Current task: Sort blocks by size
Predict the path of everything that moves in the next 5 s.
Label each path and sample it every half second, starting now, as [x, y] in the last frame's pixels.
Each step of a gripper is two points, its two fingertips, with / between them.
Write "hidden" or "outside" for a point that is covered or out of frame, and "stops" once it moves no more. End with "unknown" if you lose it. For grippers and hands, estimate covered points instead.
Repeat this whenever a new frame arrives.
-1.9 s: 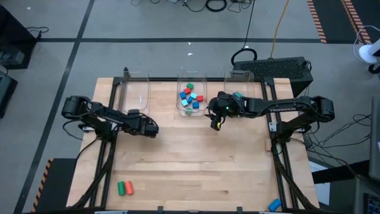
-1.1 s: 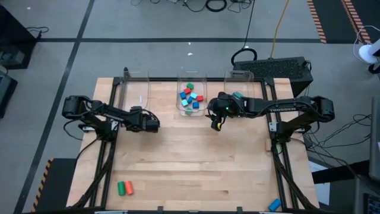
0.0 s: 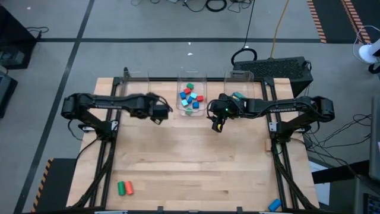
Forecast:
robot's left gripper: [144, 106]/[153, 112] [135, 84]/[145, 89] [131, 85]/[141, 87] [130, 85]/[141, 87] [135, 82]/[146, 85] [142, 110]/[152, 116] [138, 148]/[148, 154] [129, 181]/[137, 190] [130, 180]/[128, 193] [133, 176]/[125, 186] [140, 173]/[133, 182]
robot's right gripper: [207, 117]/[209, 111] [208, 117]/[210, 111] [213, 121]/[215, 115] [211, 120]/[213, 114] [211, 119]/[213, 114] [205, 116]/[207, 110] [198, 107]/[200, 100] [196, 102]/[198, 95] stops

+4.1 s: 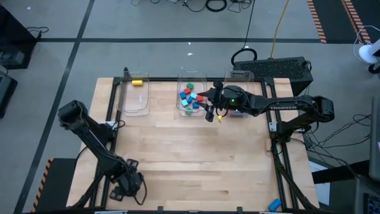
red cylinder: hidden hidden hidden [142, 195] [148, 201] [154, 206] hidden hidden hidden hidden [137, 91]
robot's left gripper: [131, 179]/[126, 191] [133, 176]/[125, 185] [140, 167]/[135, 178] [140, 181]/[147, 189] [149, 198]/[158, 203] [148, 194]/[157, 199] [147, 196]/[151, 198] [147, 159]/[151, 161] [144, 111]/[149, 113] [141, 87]/[145, 88] [136, 86]/[140, 87]
robot's right gripper: [195, 101]/[197, 94] [196, 102]/[198, 96] [196, 102]/[198, 96] [196, 103]/[198, 96] [197, 107]/[199, 100] [195, 111]/[197, 104] [196, 111]/[198, 104] [196, 111]/[198, 105] stops

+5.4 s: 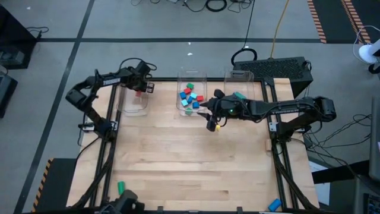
robot's left gripper: [138, 88]/[142, 89] [138, 88]/[144, 89] [137, 85]/[144, 86] [143, 90]/[149, 92] [152, 99]/[157, 103] [158, 115]/[162, 121] [157, 131]/[160, 138] [141, 155]/[145, 162] [127, 182]/[135, 185] [116, 186]/[124, 188] [115, 185]/[123, 188]
robot's right gripper: [198, 112]/[200, 106] [197, 109]/[199, 103] [197, 109]/[199, 103] [197, 110]/[199, 103] [197, 110]/[200, 103] [198, 108]/[200, 102] [198, 108]/[201, 102] [200, 105]/[202, 99] [201, 101]/[204, 95] [201, 95]/[204, 89] [201, 96]/[204, 91]

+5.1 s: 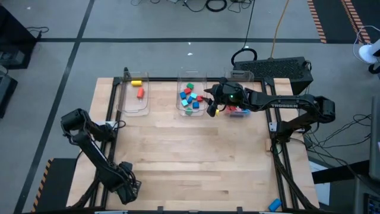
robot's left gripper: [115, 184]/[123, 187] [119, 183]/[125, 185] [124, 176]/[128, 179] [133, 156]/[137, 159] [136, 127]/[141, 129] [143, 94]/[147, 97] [139, 85]/[143, 87] [135, 86]/[139, 87] [135, 89]/[140, 91] [137, 84]/[143, 88] [144, 76]/[151, 81]
robot's right gripper: [201, 96]/[204, 91] [201, 96]/[204, 91] [202, 99]/[206, 94] [204, 106]/[207, 100] [210, 113]/[212, 107] [210, 117]/[211, 111] [211, 118]/[212, 111] [215, 121]/[217, 115] [217, 124]/[219, 118] [231, 129]/[233, 123] [254, 134]/[257, 129]

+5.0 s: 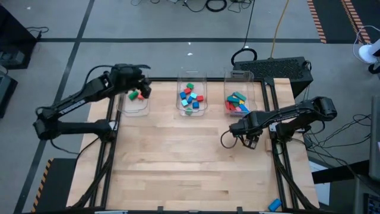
plain wooden cylinder: [268, 145] [268, 145] [268, 145] [268, 145] [268, 145] [268, 145] hidden hidden [190, 130] [186, 134] [187, 134]
robot's left gripper: [144, 76]/[151, 81] [163, 87]/[168, 94] [176, 93]/[180, 101] [177, 94]/[180, 102] [176, 95]/[180, 103] [176, 95]/[180, 102] [177, 94]/[181, 103] [182, 115]/[183, 125] [186, 130]/[185, 139] [192, 130]/[192, 139] [192, 131]/[192, 137]
robot's right gripper: [254, 134]/[257, 129] [259, 146]/[260, 135] [262, 151]/[264, 139] [267, 151]/[267, 138] [270, 153]/[270, 141] [269, 149]/[269, 140] [233, 151]/[235, 142] [202, 133]/[204, 124] [188, 135]/[188, 128] [184, 137]/[183, 130] [185, 137]/[182, 129]

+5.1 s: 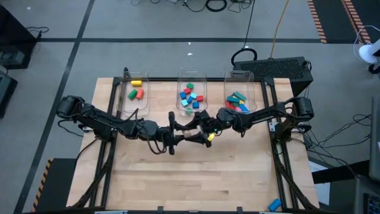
red cylinder: [140, 94] [140, 94] [140, 94] [140, 94] [141, 94] [141, 94] [142, 94] [144, 94] [146, 93] [148, 93] hidden
plain wooden cylinder: [187, 134] [187, 125] [181, 117] [167, 108] [156, 99] hidden hidden hidden hidden hidden hidden
robot's left gripper: [192, 129]/[192, 135] [191, 121]/[192, 127] [185, 114]/[187, 119] [172, 106]/[174, 111] [148, 95]/[152, 98] [137, 90]/[141, 92] [134, 96]/[139, 98] [130, 93]/[136, 97] [132, 85]/[139, 89] [157, 86]/[161, 93] [171, 89]/[174, 97]
robot's right gripper: [185, 138]/[182, 128] [188, 130]/[189, 121] [196, 129]/[200, 119] [202, 141]/[206, 131] [205, 146]/[209, 135] [210, 147]/[214, 135] [212, 146]/[217, 135] [213, 146]/[217, 135] [239, 155]/[245, 144] [254, 177]/[263, 167] [266, 194]/[276, 184]

